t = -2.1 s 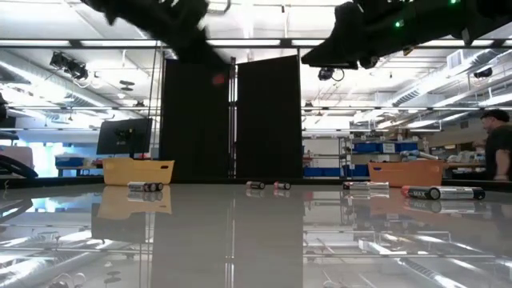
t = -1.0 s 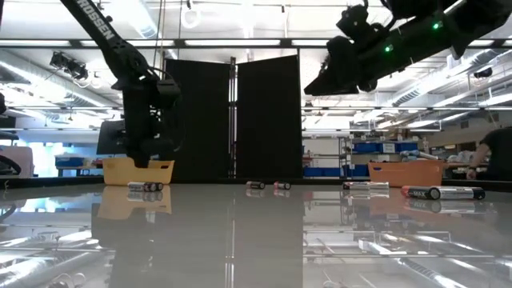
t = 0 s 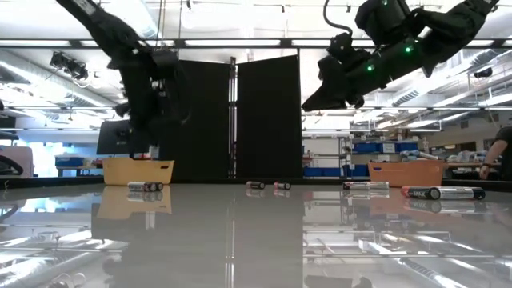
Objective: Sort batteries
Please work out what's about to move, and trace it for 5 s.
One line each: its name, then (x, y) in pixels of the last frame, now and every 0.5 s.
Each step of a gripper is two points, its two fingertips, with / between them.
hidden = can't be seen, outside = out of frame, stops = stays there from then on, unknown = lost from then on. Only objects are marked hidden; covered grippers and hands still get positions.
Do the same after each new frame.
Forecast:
black battery: (466, 193) (466, 193) (466, 193) (466, 193) (466, 193) (466, 193) (466, 193) (463, 179) (454, 125) hidden hidden
silver battery: (454, 193) (454, 193) (454, 193) (454, 193) (454, 193) (454, 193) (453, 193) (449, 193) (436, 192) (415, 189) (394, 188)
robot's left gripper: (154, 147)/(158, 149) (207, 117)/(207, 117) (209, 105)/(209, 105) (211, 103)/(211, 103) (212, 103)/(212, 103) (212, 105)/(212, 105) (211, 109)/(211, 108) (210, 110)/(210, 110) stops
robot's right gripper: (304, 108)/(306, 109) (313, 128)/(314, 129) (324, 126)/(324, 126) (395, 140)/(398, 142) (425, 179)/(436, 178) (427, 184)/(438, 183) (446, 200)/(453, 199) (441, 193)/(442, 192) (449, 115)/(453, 116) outside outside

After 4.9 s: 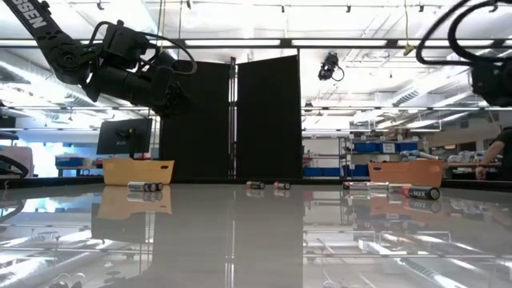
silver battery: (396, 188) (386, 187) stops
silver battery: (377, 186) (377, 186) (377, 186) (377, 186) (377, 186) (377, 186) (381, 170) (388, 160) hidden hidden hidden
robot's right gripper: outside (446, 121)/(452, 123) (365, 131)/(367, 132) (374, 172)/(376, 170) (372, 183)/(375, 181) (374, 191)/(376, 190) (363, 163)/(364, 163) (385, 158)/(387, 157) (398, 175)/(400, 174) (397, 180)/(401, 179) (389, 169)/(395, 166)

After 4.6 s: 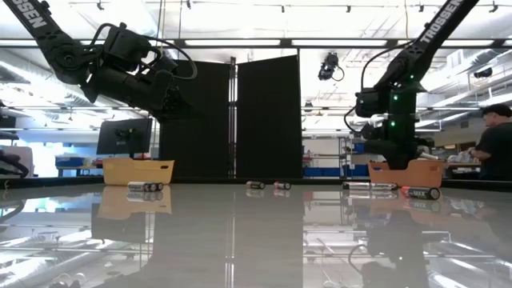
silver battery: (140, 186) (140, 186) (140, 186) (140, 186) (140, 186) (140, 186) (139, 187) (179, 169) (243, 105) (277, 65) (288, 52)
robot's left gripper: (208, 119)/(208, 119) (210, 116)/(210, 116) (208, 114)/(208, 114) (151, 143)/(151, 142) (148, 163)/(144, 162) (142, 183)/(136, 184) (139, 192)/(133, 194) (157, 186)/(156, 186) (250, 106)/(250, 104) (282, 76)/(281, 74) (291, 62)/(290, 59)
robot's right gripper: (396, 180)/(401, 179) (384, 160)/(389, 158) (338, 143)/(338, 143) (317, 132)/(317, 133) (315, 131)/(315, 131) (315, 130)/(315, 130) (315, 130)/(315, 130) (316, 132)/(316, 132) (311, 116)/(311, 116) (294, 48)/(294, 53) (290, 38)/(292, 50)

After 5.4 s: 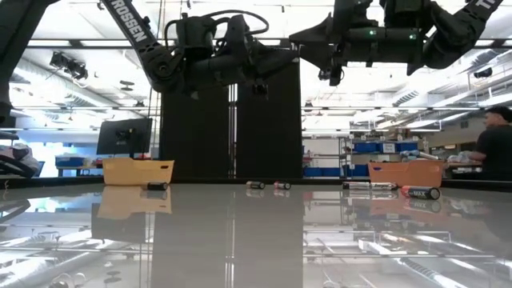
silver battery: (295, 50) (322, 74) (349, 98) (371, 117) hidden hidden hidden hidden hidden hidden hidden
robot's left gripper: (298, 60)/(298, 57) (298, 66)/(298, 59) (277, 93)/(277, 85) (253, 94)/(253, 87) (233, 87)/(233, 81) (233, 93)/(234, 87) (233, 95)/(234, 89) (233, 98)/(234, 92) (233, 101)/(234, 96) stops
robot's right gripper: (291, 39)/(292, 49) (292, 41)/(292, 45) (308, 57)/(309, 60) (371, 130)/(373, 129) (389, 167)/(391, 166) (397, 174)/(400, 172) (400, 173)/(402, 172) (349, 144)/(350, 144) (291, 145)/(298, 149) (277, 176)/(289, 179) (284, 188)/(292, 189)

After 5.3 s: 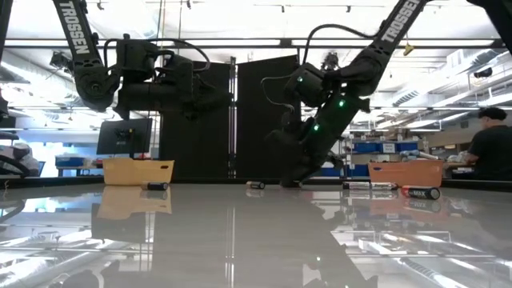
copper and black battery: (291, 184) (339, 114) hidden hidden hidden hidden hidden hidden hidden hidden hidden
robot's left gripper: (233, 104)/(235, 99) (233, 107)/(235, 101) (232, 110)/(234, 105) (230, 110)/(233, 106) (231, 110)/(233, 105) (232, 103)/(232, 98) (221, 97)/(220, 93) (185, 126)/(185, 126) (153, 168)/(150, 166) (158, 183)/(152, 182) (146, 196)/(142, 196)
robot's right gripper: (286, 184)/(290, 184) (332, 114)/(335, 117) outside outside outside outside (391, 123)/(391, 124) (309, 128)/(309, 128) (303, 140)/(303, 140) stops

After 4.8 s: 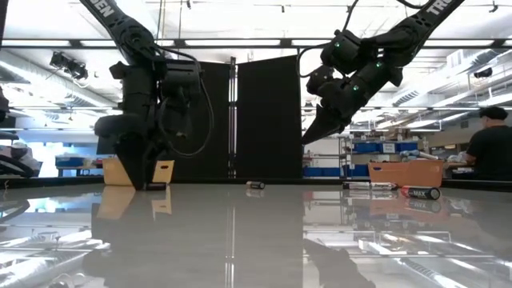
black and blue battery: (154, 186) (154, 186) (156, 186) (164, 185) (173, 184) (177, 183) stops
red and black battery: hidden hidden hidden hidden hidden hidden hidden hidden hidden (353, 91) (315, 91)
robot's left gripper: (147, 196)/(140, 195) (144, 197)/(142, 197) (149, 197)/(146, 197) (181, 173)/(178, 174) (189, 168)/(187, 168) (186, 172)/(185, 172) (186, 172)/(185, 172) (197, 168)/(196, 167) (245, 136)/(246, 132) (254, 85)/(253, 76) (255, 66)/(254, 57)
robot's right gripper: (303, 141)/(303, 141) (303, 141)/(303, 142) (365, 139)/(365, 139) (493, 117)/(496, 120) outside outside outside outside outside (340, 80)/(342, 82) (292, 87)/(292, 90)

